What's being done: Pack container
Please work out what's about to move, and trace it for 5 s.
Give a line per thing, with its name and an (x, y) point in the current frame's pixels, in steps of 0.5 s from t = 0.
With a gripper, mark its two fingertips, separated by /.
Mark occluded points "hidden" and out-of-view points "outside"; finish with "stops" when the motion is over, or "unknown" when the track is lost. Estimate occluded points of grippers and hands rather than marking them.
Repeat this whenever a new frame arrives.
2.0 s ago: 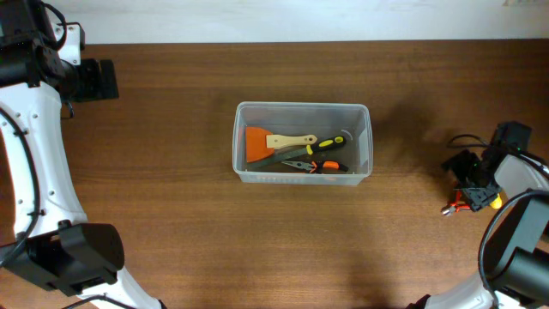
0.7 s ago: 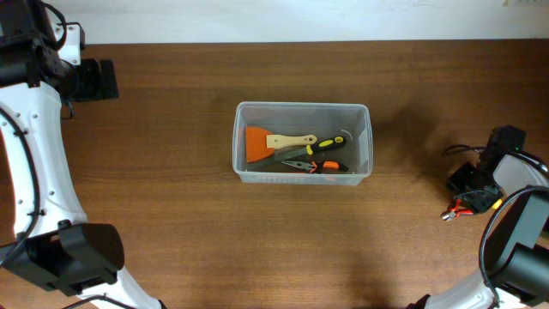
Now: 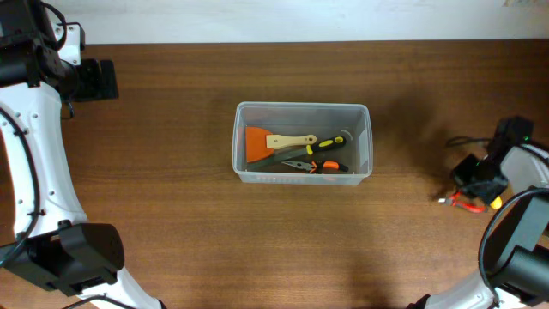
small red-handled cutters: (462, 201) hidden hidden (284, 120) hidden (271, 141) stops
stubby yellow and black screwdriver: (490, 187) (490, 187) (490, 187) (490, 187) (490, 187) hidden hidden (490, 187) (490, 187) (485, 185) (461, 175)
robot's right gripper: (459, 189)/(459, 189) (389, 98)/(389, 98) (274, 138)/(274, 137) (274, 141)/(274, 141) (283, 144)/(292, 107) (412, 92)/(456, 99) (473, 145)/(509, 166) (472, 168)/(508, 177) (467, 174)/(502, 178) (468, 181)/(490, 183) (476, 186)/(479, 187)

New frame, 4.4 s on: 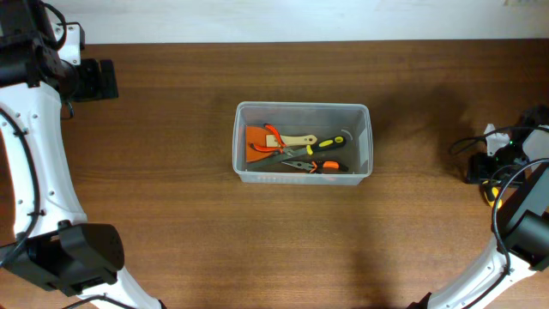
small red-handled cutters: (271, 141) (271, 141) (271, 141) (271, 141) (271, 141) (271, 141) (271, 141) (271, 141) (271, 141) (269, 141) (255, 141)
stubby yellow and black screwdriver: (490, 187) (466, 177) (441, 166) (392, 111) hidden (324, 131) (325, 131) (325, 130) (325, 130) (323, 130) (308, 130)
clear plastic container: (303, 142) (303, 142) (303, 142) (303, 142) (303, 142) (303, 142) (303, 142) (304, 142) (304, 142) (298, 142) (283, 142)
robot's left gripper: (64, 90)/(113, 85) (64, 90)/(113, 85) (64, 90)/(113, 85) (64, 90)/(113, 85) (64, 90)/(113, 85) (64, 90)/(113, 85) (64, 90)/(113, 85) (66, 90)/(115, 84) (96, 94)/(139, 86) (103, 107)/(145, 97) (103, 107)/(145, 98)
robot's right gripper: (467, 181)/(491, 183) (477, 186)/(481, 186) (446, 181)/(448, 182) (394, 94)/(397, 93) (312, 116)/(312, 113) (321, 137)/(320, 125) (324, 138)/(335, 102) (366, 89)/(383, 78) (407, 120)/(407, 120) (366, 141)/(366, 141) (354, 137)/(354, 137)

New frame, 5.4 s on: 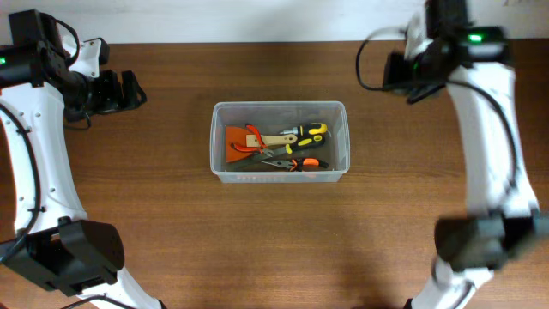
robot's left gripper: (103, 107)/(145, 98) (103, 107)/(145, 98) (104, 107)/(145, 98) (103, 107)/(145, 98) (104, 108)/(145, 98) (104, 108)/(145, 98) (104, 108)/(145, 98) (104, 108)/(145, 98) (106, 107)/(147, 98) (77, 41)/(145, 48) (93, 174)/(151, 168)
robot's right gripper: (385, 84)/(385, 84) (425, 89)/(461, 80) (545, 180)/outside (544, 209)/outside (436, 193)/(495, 197) (407, 196)/(452, 202) (404, 201)/(448, 209) stops

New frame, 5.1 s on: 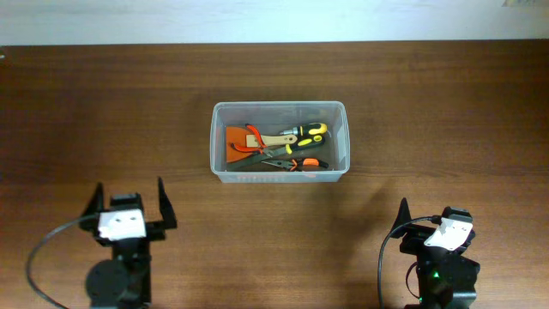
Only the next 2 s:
robot's left gripper: (104, 185)/(158, 180) (123, 199)/(171, 195) (132, 202)/(178, 201) stops

